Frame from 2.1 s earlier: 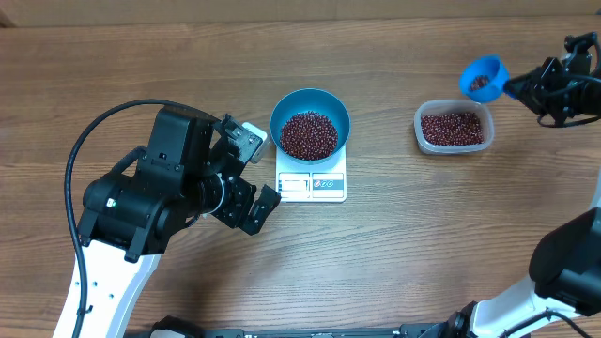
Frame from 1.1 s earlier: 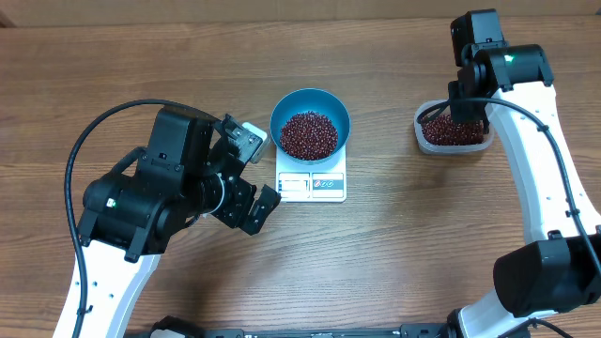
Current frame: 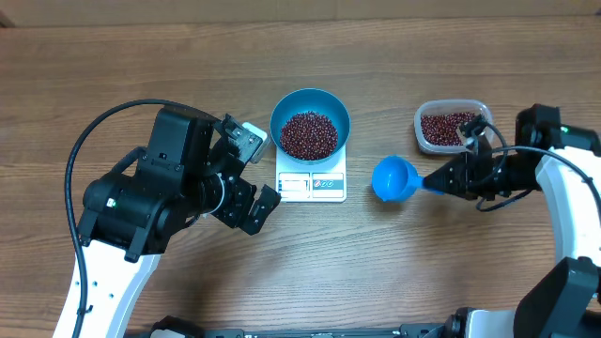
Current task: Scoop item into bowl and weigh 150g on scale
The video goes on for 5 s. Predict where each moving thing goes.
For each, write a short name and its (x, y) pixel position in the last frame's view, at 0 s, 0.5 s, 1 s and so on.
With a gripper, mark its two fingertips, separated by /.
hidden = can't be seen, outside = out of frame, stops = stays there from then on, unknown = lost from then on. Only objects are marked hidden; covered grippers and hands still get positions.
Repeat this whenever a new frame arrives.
blue plastic scoop: (402, 180) (404, 193) (407, 202) (409, 206) (412, 210) stops
robot's right gripper: (427, 183)/(427, 183) (426, 204)/(426, 204) (422, 199)/(447, 212) (448, 163)/(488, 180) (412, 109)/(459, 108) (383, 148)/(424, 148) (353, 170)/(392, 153) (349, 166)/(392, 142) (406, 203)/(455, 180) (421, 194)/(475, 179) (430, 191)/(481, 185)

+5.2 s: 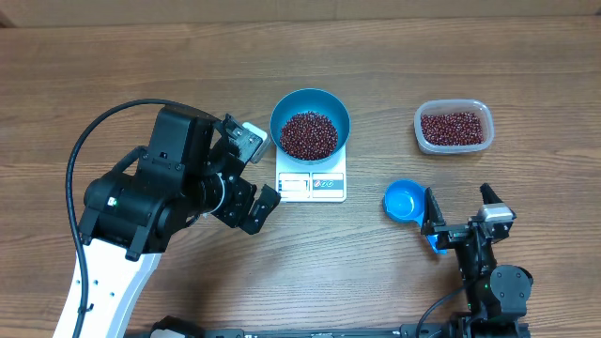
robot's left gripper: (233, 172)/(278, 200) (233, 172)/(278, 200) (233, 172)/(278, 200) (233, 172)/(278, 201) (214, 174)/(263, 188) (168, 189)/(215, 190) (169, 201)/(212, 194) (175, 200)/(219, 197) stops

